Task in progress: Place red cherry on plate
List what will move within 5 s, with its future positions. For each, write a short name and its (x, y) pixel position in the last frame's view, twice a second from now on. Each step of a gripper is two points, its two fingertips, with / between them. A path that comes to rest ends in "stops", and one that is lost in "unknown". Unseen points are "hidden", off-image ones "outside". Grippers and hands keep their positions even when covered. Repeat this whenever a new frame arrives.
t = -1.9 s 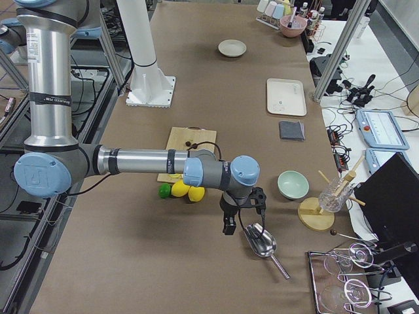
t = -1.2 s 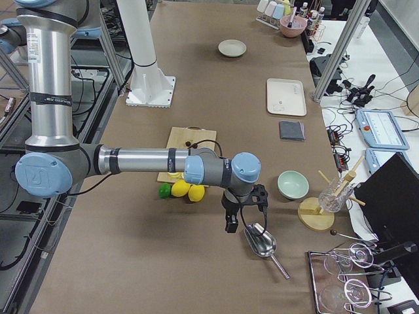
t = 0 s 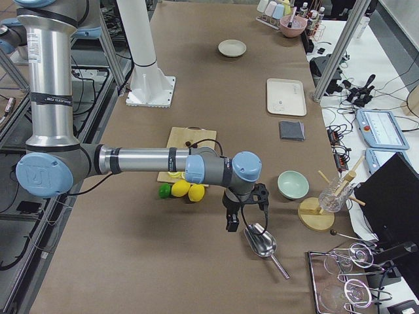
round cream plate: (232, 48) (232, 48) (232, 48) (232, 48) (232, 48) (233, 49) (235, 49) (237, 50) (240, 56) (242, 65) (235, 79)
left gripper: (232, 232)/(232, 227) (233, 230)/(234, 225) (233, 228)/(234, 224) (234, 227)/(234, 222) (234, 225)/(235, 221) (234, 225)/(235, 220) (234, 225)/(235, 220) (234, 225)/(235, 220) (235, 224)/(235, 220) (235, 223)/(236, 218) (236, 221)/(236, 216)
right gripper: outside (241, 15)/(242, 13) (239, 25)/(240, 23) (237, 37)/(237, 34) (235, 43)/(236, 40) (235, 42)/(236, 40) (235, 42)/(236, 40) (236, 41)/(236, 39) (238, 47)/(238, 45) (238, 56)/(238, 54) (229, 69)/(229, 67)

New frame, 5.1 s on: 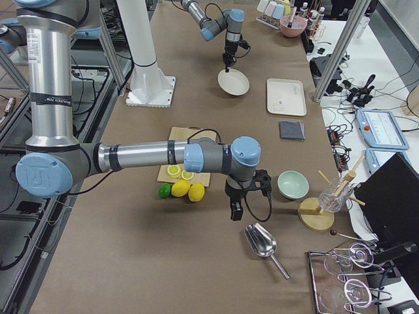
round cream plate: (234, 82) (225, 91) (222, 95) stops
left gripper: (236, 220)/(236, 216) (236, 220)/(236, 216) (236, 222)/(236, 217) (234, 222)/(234, 218) (232, 222)/(232, 217) (231, 221)/(232, 216) (231, 220)/(231, 215) (228, 203)/(229, 199) (223, 180)/(224, 175) (217, 161)/(218, 156) (210, 156)/(212, 150)
right gripper: (227, 72)/(227, 70) (218, 81)/(218, 80) (221, 81)/(215, 77) (237, 61)/(232, 55) (243, 41)/(241, 37) (244, 27)/(244, 23) (244, 15)/(244, 12) stops

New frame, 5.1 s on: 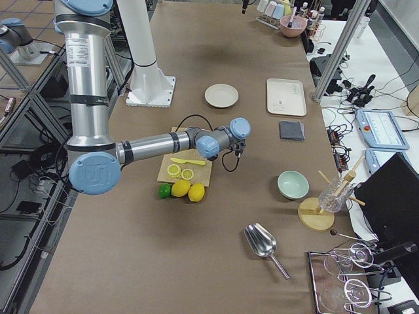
left gripper: (209, 154)/(210, 149) (204, 151)/(205, 146) (199, 148)/(199, 143) (194, 145)/(194, 141) (193, 144)/(194, 141) (192, 143)/(193, 141) (193, 140)/(194, 139) (202, 128)/(203, 126) (211, 115)/(212, 114) (218, 106)/(219, 104) (219, 104)/(218, 101)

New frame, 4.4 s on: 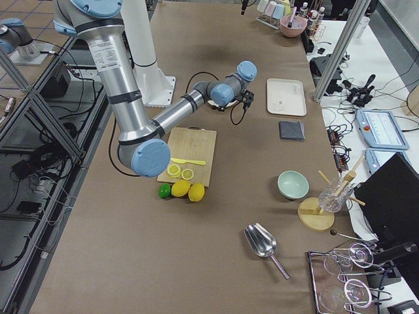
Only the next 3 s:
pair of dark red cherries: (217, 108) (218, 105) (219, 102) (219, 99) hidden hidden hidden
left gripper: (218, 106)/(219, 105) (219, 104)/(218, 102) (220, 102)/(218, 99) (222, 102)/(219, 98) (227, 118)/(227, 114) (233, 134)/(236, 130) (235, 155)/(241, 152)

